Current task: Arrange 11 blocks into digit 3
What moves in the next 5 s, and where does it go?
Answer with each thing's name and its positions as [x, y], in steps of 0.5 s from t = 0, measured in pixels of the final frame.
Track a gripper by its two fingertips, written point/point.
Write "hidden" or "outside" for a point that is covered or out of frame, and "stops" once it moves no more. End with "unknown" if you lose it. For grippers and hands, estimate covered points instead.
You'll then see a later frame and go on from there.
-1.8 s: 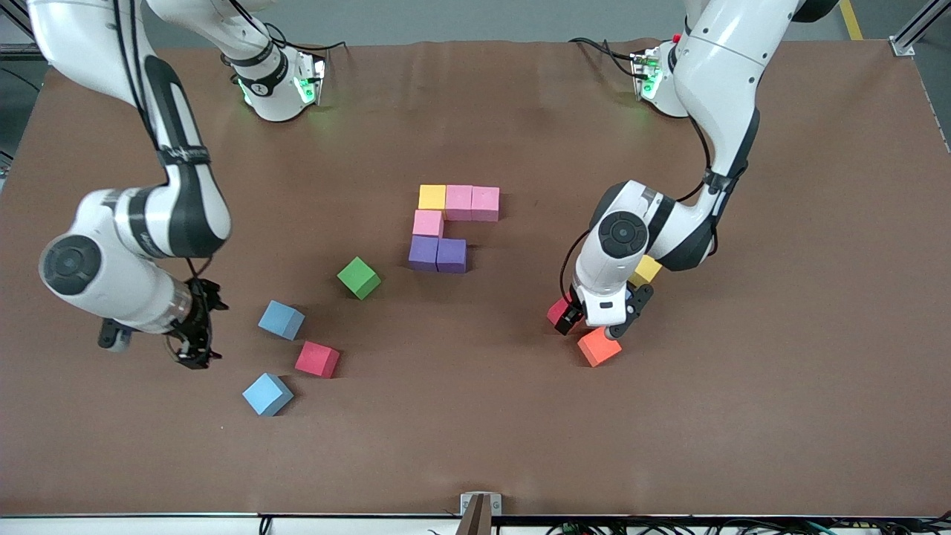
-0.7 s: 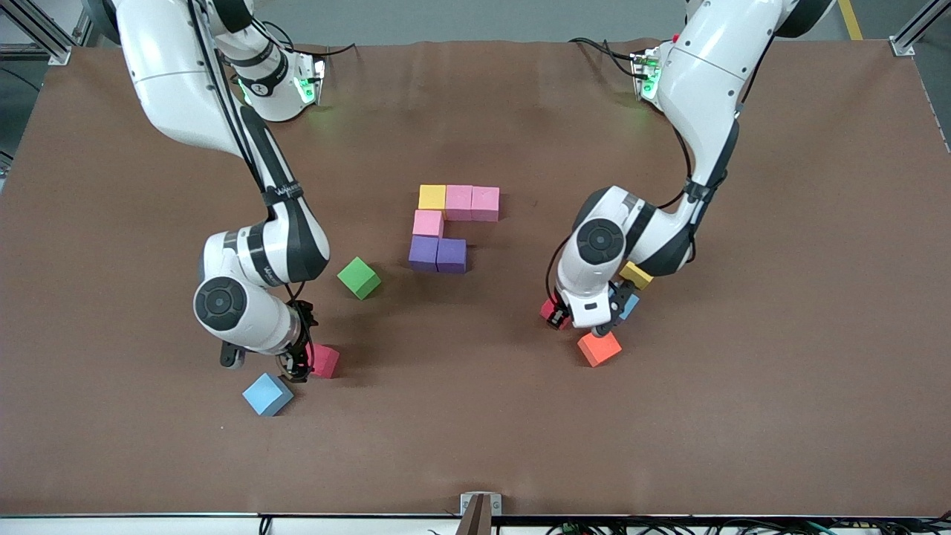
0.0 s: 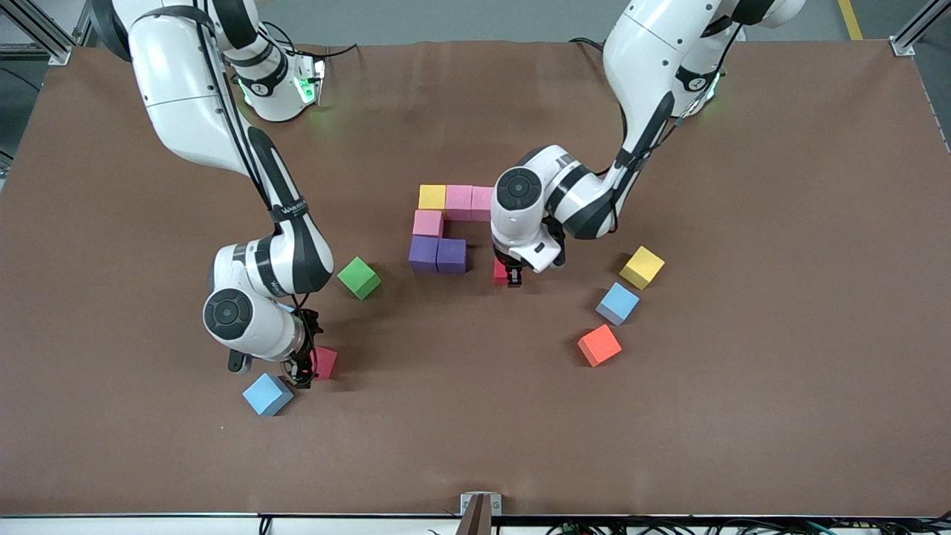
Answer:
red block: [508, 270] [497, 263] [487, 257] [483, 260] stops
red block: [316, 360] [316, 360] [316, 360] [316, 360] [317, 360] [324, 357] [341, 351] [373, 341] [393, 321] [403, 303] [409, 293]
robot's left gripper: [512, 280]/[510, 257] [502, 271]/[500, 249] [492, 266]/[491, 243] [488, 270]/[486, 248] [484, 268]/[482, 246] [483, 268]/[481, 246] [480, 273]/[481, 238] [494, 252]/[506, 216] [569, 293]/[592, 257] [599, 334]/[623, 299] [591, 360]/[619, 330]
robot's right gripper: [318, 334]/[313, 375] [316, 335]/[312, 376] [317, 335]/[312, 376] [315, 338]/[309, 379] [315, 342]/[311, 375] [317, 347]/[319, 373] [326, 349]/[341, 368] [361, 335]/[383, 347] [389, 316]/[414, 322] [394, 299]/[419, 302] [400, 297]/[426, 298]

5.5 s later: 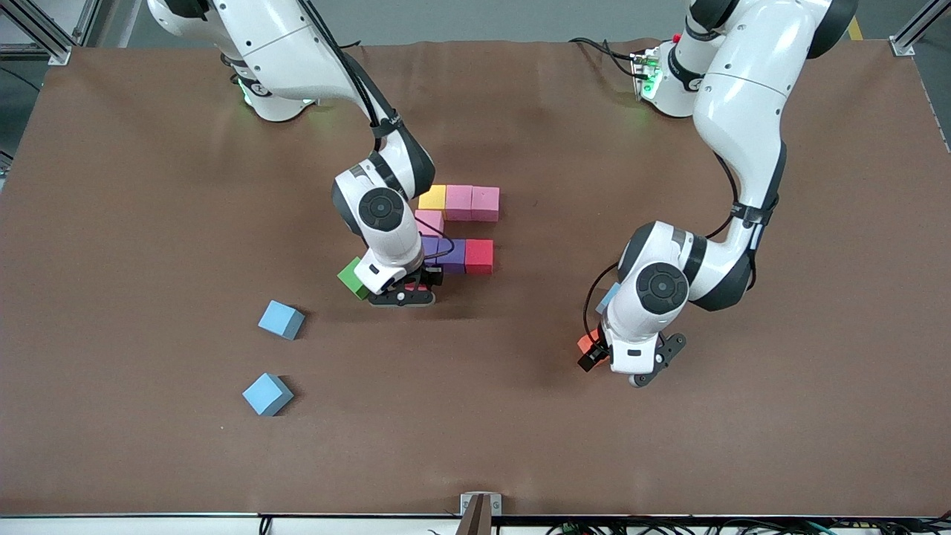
orange block: [599, 346] [599, 346] [599, 346] [599, 347] [602, 350] [621, 354] [628, 353] stops
robot's left gripper: [589, 362]/[617, 334] [586, 358]/[618, 335] [585, 355]/[617, 333] [588, 351]/[611, 336] [592, 354]/[610, 341] [614, 360]/[629, 341] [629, 369]/[632, 344] stops

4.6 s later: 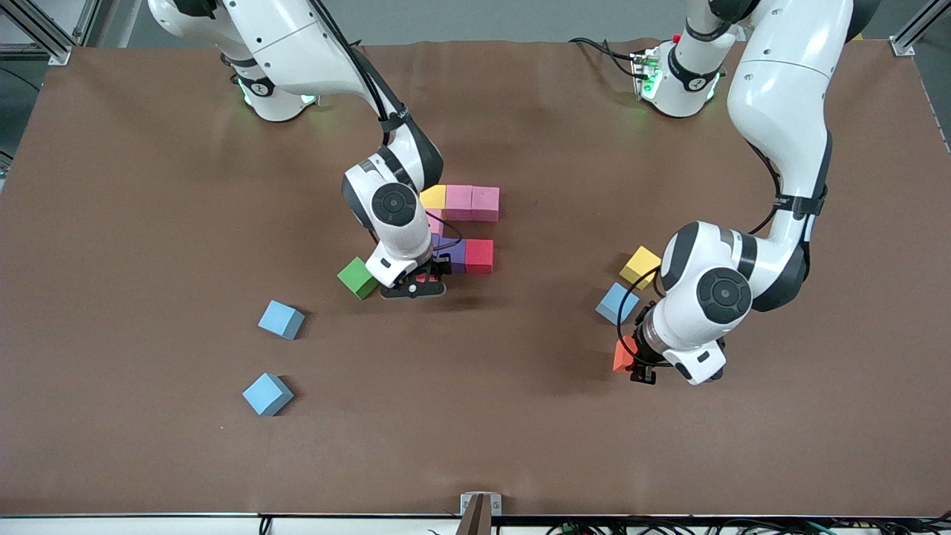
robot's right gripper: [407, 280]/[438, 277] [401, 287]/[440, 285] [349, 300]/[390, 308] [271, 297]/[308, 318] [273, 292]/[304, 320] [313, 280]/[341, 307] [332, 270]/[358, 295] [341, 267]/[366, 291] [347, 267]/[368, 285] [352, 272]/[367, 285] [355, 285]/[375, 294]

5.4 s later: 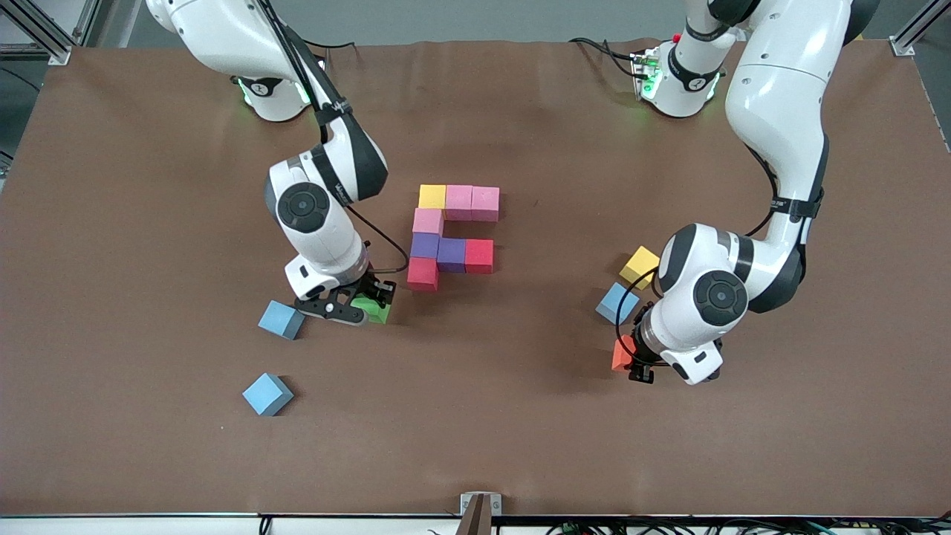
green block: [373, 305] [394, 309] [407, 308] [416, 309] [419, 306] stops
robot's right gripper: [360, 299]/[383, 304] [384, 303]/[407, 305] [400, 305]/[423, 306] [405, 307]/[428, 309] [409, 305]/[431, 307] stops

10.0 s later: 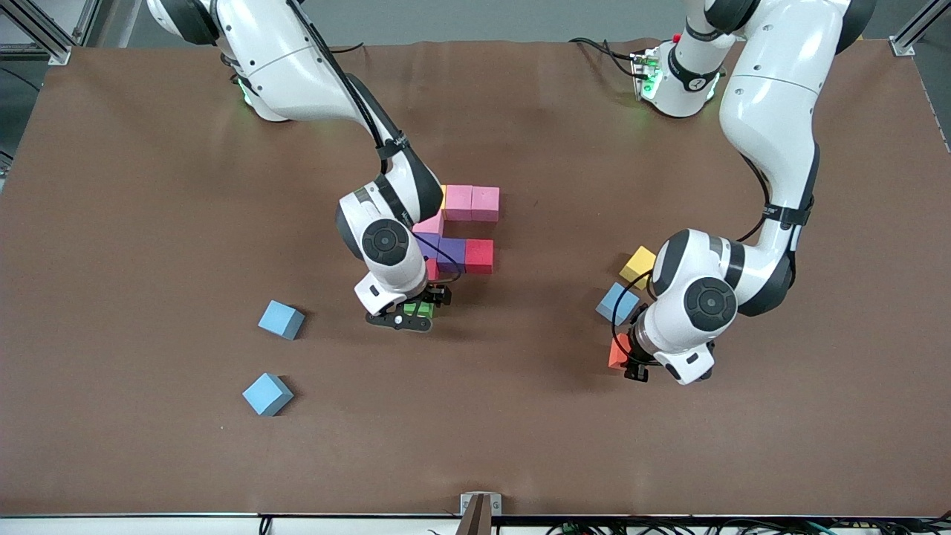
orange block: [626, 351] [626, 351] [626, 351] [589, 341] [547, 327] [506, 313] [481, 312] [463, 313] [451, 309] stops
robot's left gripper: [626, 366]/[628, 342] [626, 366]/[628, 342] [626, 366]/[628, 342] [588, 356]/[589, 332] [544, 334]/[546, 311] [501, 321]/[502, 299] [477, 320]/[479, 298] [458, 324]/[461, 303] [447, 317]/[449, 297] [446, 319]/[449, 293] [445, 321]/[450, 286]
robot's right gripper: [399, 299]/[438, 304] [394, 301]/[435, 306] [324, 303]/[369, 312] [235, 283]/[283, 293] [152, 269]/[200, 283] [84, 255]/[135, 270] [57, 245]/[112, 260] [52, 248]/[110, 262] [67, 248]/[125, 261] [72, 232]/[130, 244] [75, 233]/[131, 245]

